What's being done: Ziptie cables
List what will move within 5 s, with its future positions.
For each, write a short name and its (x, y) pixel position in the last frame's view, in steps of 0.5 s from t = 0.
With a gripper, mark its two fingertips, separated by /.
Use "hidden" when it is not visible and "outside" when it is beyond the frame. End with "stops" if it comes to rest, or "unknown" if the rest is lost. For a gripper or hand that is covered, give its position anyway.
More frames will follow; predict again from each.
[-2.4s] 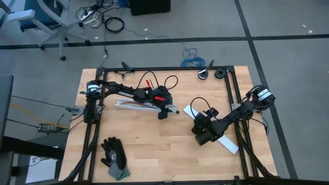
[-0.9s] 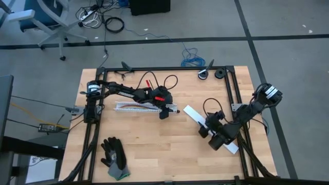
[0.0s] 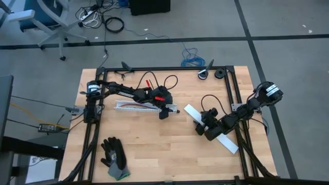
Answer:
robot's right gripper: (194, 121)/(201, 113) (193, 121)/(198, 114) (190, 122)/(194, 114) (187, 122)/(191, 114) (188, 121)/(192, 114) (188, 119)/(193, 111) (191, 118)/(196, 111) (191, 121)/(196, 113) stops

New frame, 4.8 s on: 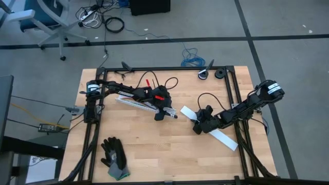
robot's right gripper: (192, 120)/(196, 115) (191, 120)/(194, 114) (190, 118)/(192, 115) (191, 119)/(194, 113) (189, 122)/(194, 111) (189, 124)/(193, 115) (190, 123)/(193, 116) (190, 122)/(193, 116) (189, 122)/(191, 116) (188, 119)/(191, 113) (186, 119)/(189, 112)

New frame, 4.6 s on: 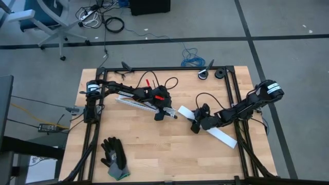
long white duct cover: (207, 126) (205, 125) (204, 124) (204, 123) (204, 122) (203, 121) stops
robot's right gripper: (187, 118)/(191, 112) (185, 120)/(188, 113) (184, 120)/(186, 113) (185, 119)/(186, 112) (185, 119)/(186, 112) (185, 119)/(186, 112) stops

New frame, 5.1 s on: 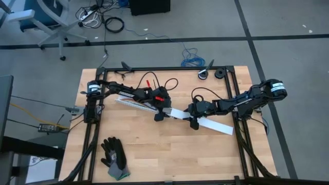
robot's left gripper: (171, 108)/(170, 117) (171, 106)/(169, 115) (168, 107)/(166, 116) (168, 106)/(166, 115) (166, 107)/(164, 116) (166, 108)/(164, 115) (166, 108)/(164, 115) (166, 108)/(164, 115) (166, 108)/(164, 115) (165, 106)/(162, 115) (162, 107)/(159, 116)
robot's right gripper: (183, 119)/(183, 112) (182, 118)/(183, 111) (184, 115)/(184, 112) (181, 113)/(181, 113) (179, 115)/(179, 115) (177, 114)/(177, 114) (176, 113)/(176, 113) (167, 113)/(167, 113) stops

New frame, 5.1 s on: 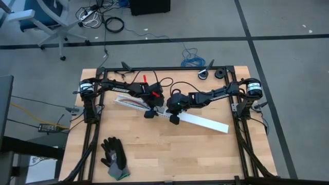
robot's left gripper: (161, 107)/(158, 116) (162, 107)/(160, 115) (158, 102)/(157, 111) (158, 100)/(158, 110) (159, 102)/(159, 112) (161, 107)/(159, 116) stops
robot's right gripper: (167, 112)/(167, 112) (169, 112)/(169, 112) (169, 113)/(169, 113) (168, 113)/(168, 113) (168, 113)/(168, 113) (168, 114)/(168, 114) (167, 113)/(167, 113) (160, 112)/(160, 112) (165, 105)/(165, 105) (162, 114)/(162, 114) (159, 109)/(159, 109)

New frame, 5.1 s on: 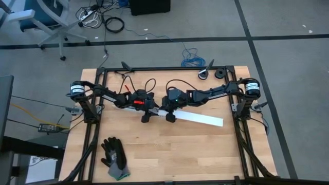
long white duct cover: (191, 117) (190, 117) (190, 117) (189, 118) (182, 115) (182, 114) (184, 114) (183, 114) (183, 114) (183, 113) (183, 110)
robot's left gripper: (160, 108)/(159, 115) (160, 108)/(159, 117) (155, 107)/(154, 116) (152, 109)/(151, 117) (153, 109)/(152, 116) (156, 106)/(155, 114) (157, 106)/(156, 115) (149, 103)/(148, 112) (144, 105)/(144, 114) stops

